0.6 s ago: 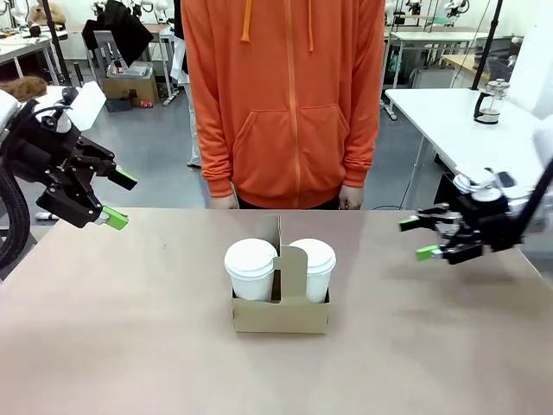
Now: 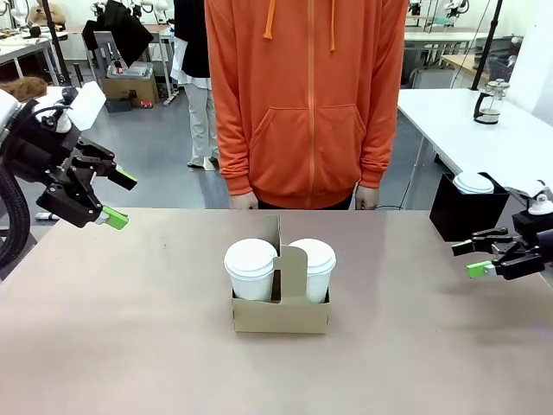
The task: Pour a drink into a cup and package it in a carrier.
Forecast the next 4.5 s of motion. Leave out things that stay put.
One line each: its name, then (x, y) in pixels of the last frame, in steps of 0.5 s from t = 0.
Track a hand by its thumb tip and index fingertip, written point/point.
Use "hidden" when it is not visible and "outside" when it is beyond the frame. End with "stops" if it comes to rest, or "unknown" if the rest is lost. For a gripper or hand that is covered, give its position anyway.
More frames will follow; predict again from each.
brown cardboard cup carrier: (281, 290) (281, 290) (282, 287) (286, 281) (346, 190) (433, 136) (471, 122) (497, 115) (507, 112) (507, 112)
white lidded paper cup: (251, 277) (251, 277) (254, 273) (260, 263) (338, 179) (444, 127) (486, 116) (510, 112) (520, 110) (520, 110)
white lidded paper cup: (311, 277) (311, 277) (313, 275) (319, 269) hidden (440, 116) (461, 113) (489, 109) (499, 108) (499, 108)
hand on the left: (255, 210)/(248, 220) (266, 196)/(259, 206) (279, 196)/(273, 206) (296, 218)/(289, 228) (370, 135)/(364, 145) (456, 86)/(450, 97) (495, 79)/(493, 89) (522, 80)/(525, 87) (479, 117)/(479, 122) (390, 177)/(380, 182)
hand on the right: (359, 208)/(364, 214) (356, 208)/(362, 213) (350, 200)/(355, 205) (337, 180)/(340, 185) outside outside outside outside outside outside

